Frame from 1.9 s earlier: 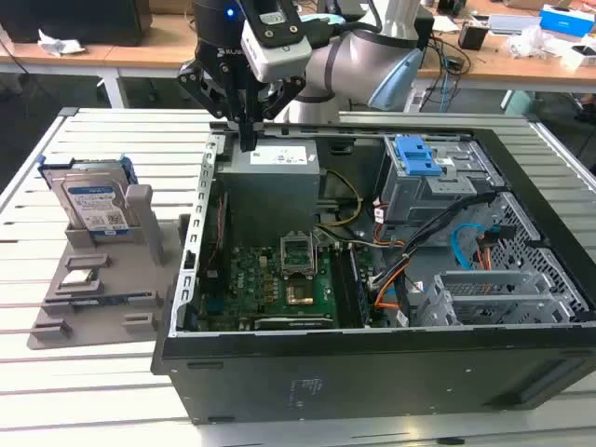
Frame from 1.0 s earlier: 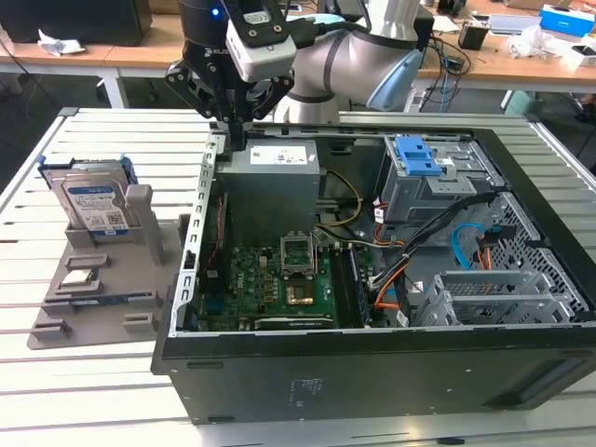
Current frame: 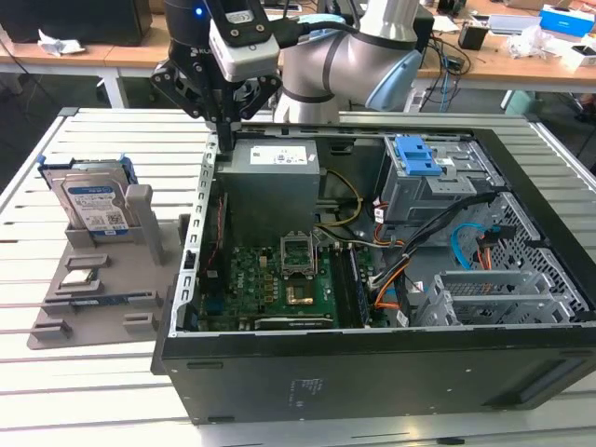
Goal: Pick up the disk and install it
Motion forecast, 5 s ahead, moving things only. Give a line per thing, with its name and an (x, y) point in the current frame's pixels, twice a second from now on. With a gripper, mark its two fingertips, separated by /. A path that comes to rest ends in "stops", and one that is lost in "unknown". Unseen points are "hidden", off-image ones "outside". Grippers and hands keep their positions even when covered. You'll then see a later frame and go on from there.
black gripper: (223, 151)/(231, 150) (218, 151)/(226, 150) (212, 151)/(221, 150) (206, 151)/(214, 150) (195, 152)/(204, 150) (185, 152)/(195, 150) (176, 152)/(185, 150) (168, 152)/(177, 150) (159, 152)/(169, 150) (151, 152)/(160, 150) (144, 152)/(153, 150)

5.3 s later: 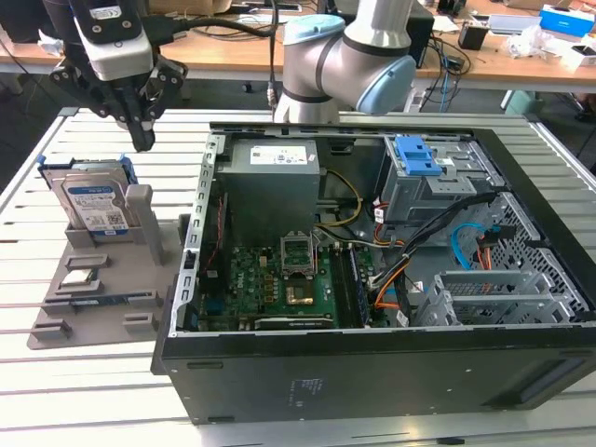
black gripper: (140, 152)/(149, 150) (132, 152)/(141, 150) (124, 152)/(134, 150) (117, 152)/(127, 150) (111, 152)/(120, 150) (104, 152)/(114, 150) (98, 152)/(107, 150) (91, 152)/(101, 150) (87, 152)/(97, 150) (79, 152)/(90, 150) (73, 152)/(83, 150)

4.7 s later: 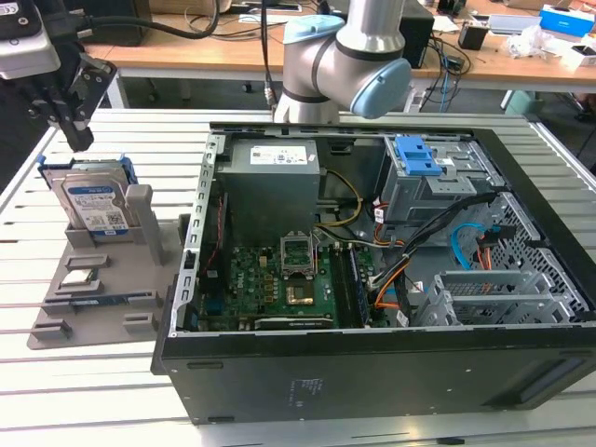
black gripper: (76, 152)/(87, 150) (71, 152)/(81, 150) (65, 152)/(75, 150) (61, 152)/(71, 150) (53, 152)/(63, 150) (47, 152)/(57, 150) (39, 152)/(49, 150) (31, 152)/(41, 150) (24, 152)/(34, 150) (17, 152)/(28, 150) (11, 153)/(21, 151)

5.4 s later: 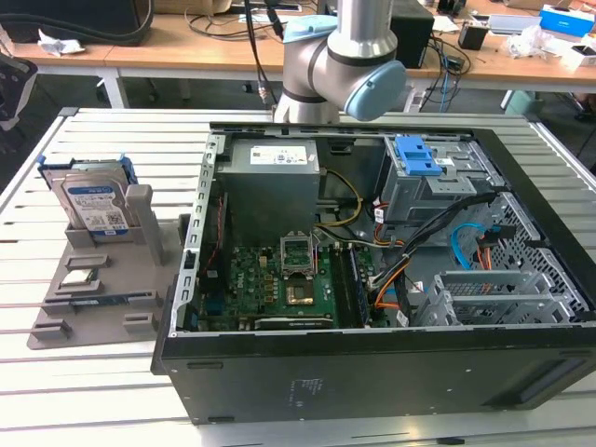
black gripper: (6, 153)/(16, 151) (5, 153)/(15, 151) (5, 153)/(15, 151) (10, 152)/(20, 150) (16, 152)/(26, 150) (21, 151)/(32, 150) (27, 151)/(37, 149) stops

